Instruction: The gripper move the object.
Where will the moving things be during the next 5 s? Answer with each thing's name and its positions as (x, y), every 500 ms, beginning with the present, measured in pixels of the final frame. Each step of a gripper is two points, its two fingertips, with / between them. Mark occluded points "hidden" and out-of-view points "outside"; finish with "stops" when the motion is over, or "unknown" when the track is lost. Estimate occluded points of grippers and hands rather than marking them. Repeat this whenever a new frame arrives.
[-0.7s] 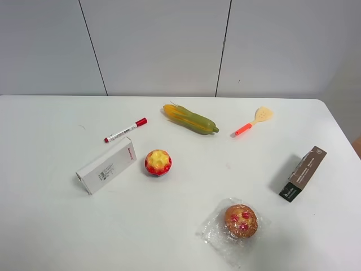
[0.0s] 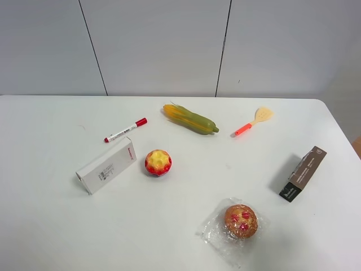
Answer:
white cardboard box: (107, 166) (107, 166) (107, 166) (107, 166) (107, 166) (107, 166) (107, 166) (107, 166) (105, 164) (103, 143) (103, 106)
black robot gripper: outside outside outside outside (63, 143)/(57, 141) (95, 161)/(78, 152) (106, 174)/(88, 160) (109, 179)/(94, 166) (108, 178)/(96, 167) (106, 158)/(95, 147) (104, 120)/(94, 109)

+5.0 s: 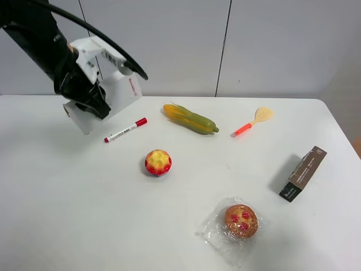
white cardboard box: (103, 103) (147, 110) (191, 118) (209, 139) (213, 149) stops
black robot gripper: (104, 117)/(94, 106) (150, 125)/(141, 113) (197, 133)/(188, 120) (217, 153)/(209, 140) (220, 164)/(212, 151) (217, 153)/(210, 141) (212, 135)/(206, 127) (208, 118)/(203, 112) (155, 100)/(150, 96) (82, 82)/(79, 78) outside

